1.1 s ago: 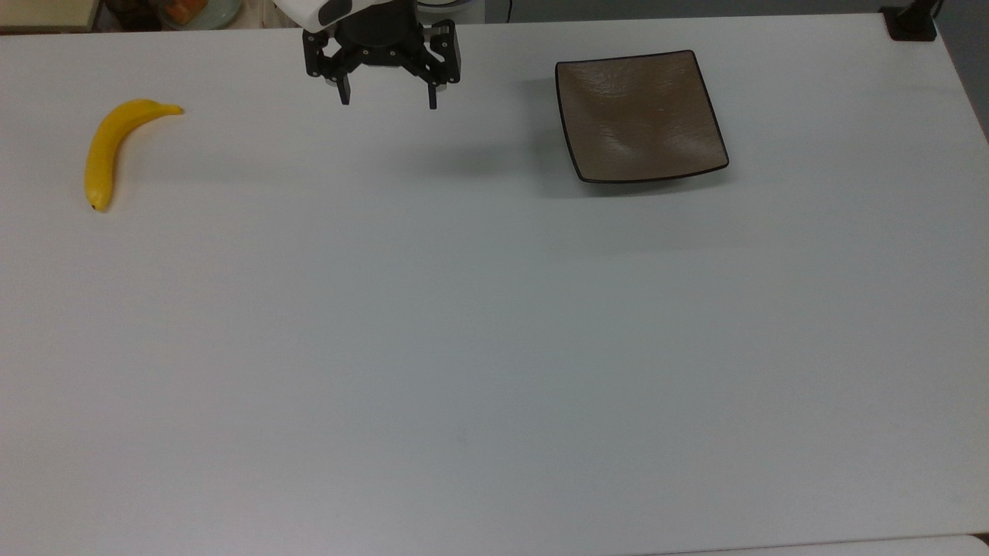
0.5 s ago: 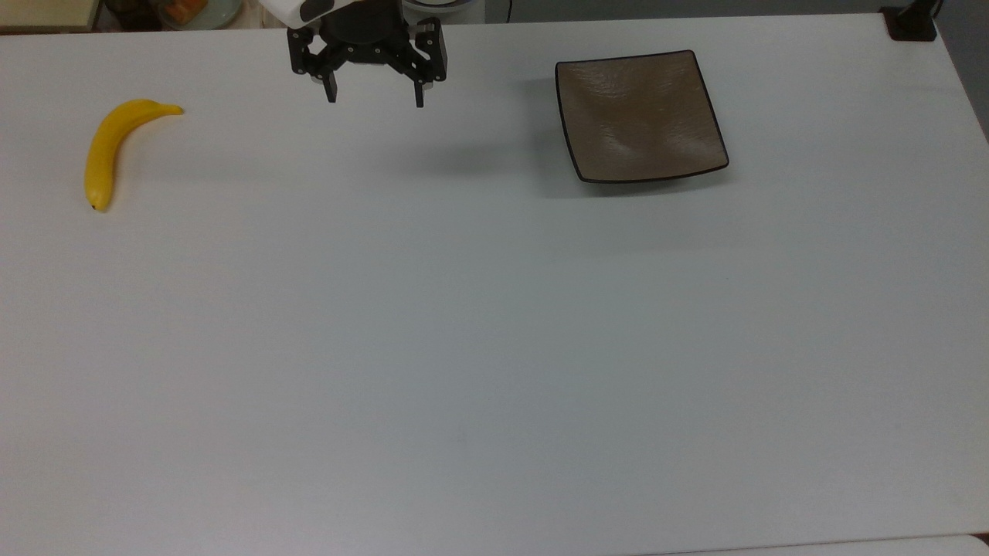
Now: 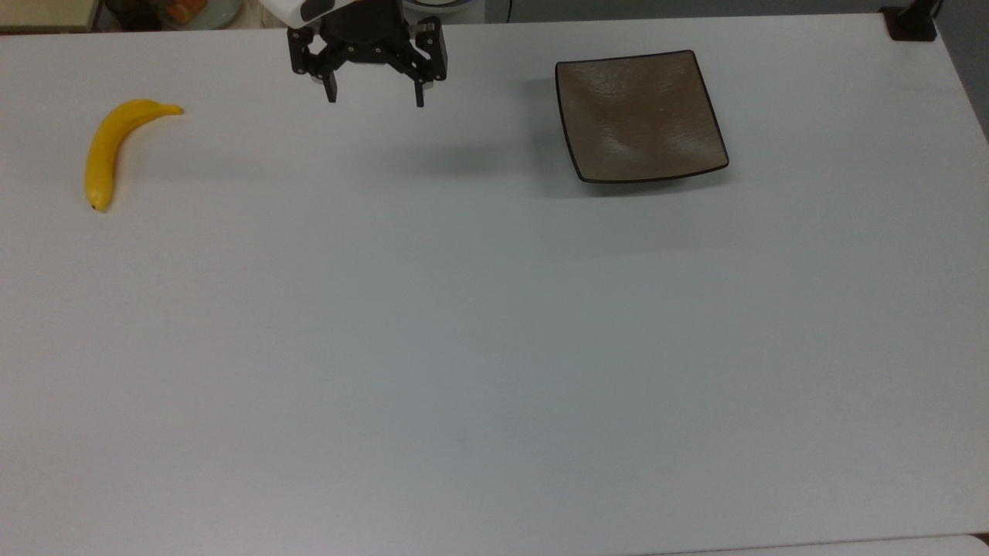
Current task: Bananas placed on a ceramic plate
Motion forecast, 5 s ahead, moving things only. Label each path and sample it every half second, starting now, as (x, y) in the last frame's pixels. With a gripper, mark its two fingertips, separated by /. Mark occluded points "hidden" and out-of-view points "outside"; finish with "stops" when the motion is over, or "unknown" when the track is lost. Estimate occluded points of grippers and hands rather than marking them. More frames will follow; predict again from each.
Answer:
yellow banana: (116, 142) (116, 142) (116, 142) (116, 142) (116, 142) (116, 142) (116, 142) (116, 142) (119, 143) (133, 139) (154, 130)
black robot gripper: (332, 102)/(420, 107) (324, 101)/(412, 104) (269, 93)/(359, 97) (169, 87)/(262, 94) (109, 97)/(198, 111) (66, 101)/(148, 116) (54, 119)/(131, 135) (64, 143)/(138, 156) (82, 155)/(128, 164) (106, 156)/(135, 162) (129, 151)/(157, 156)

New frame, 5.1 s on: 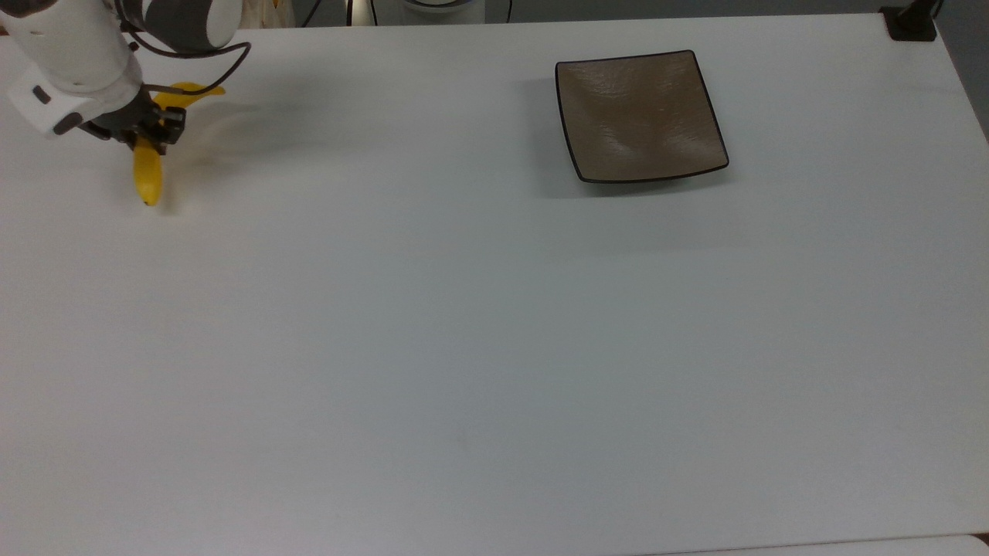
yellow banana: (159, 128) (231, 112) (325, 105) (456, 109) (560, 97) (609, 97) (623, 110) stops
black robot gripper: (134, 150)/(162, 154) (206, 138)/(236, 138) (301, 134)/(332, 131) (436, 134)/(464, 127) (537, 116)/(565, 108) (575, 107)/(619, 95) (567, 107)/(640, 91) (495, 113)/(571, 102) (398, 92)/(482, 90) (358, 73)/(448, 71) (363, 73)/(451, 69)

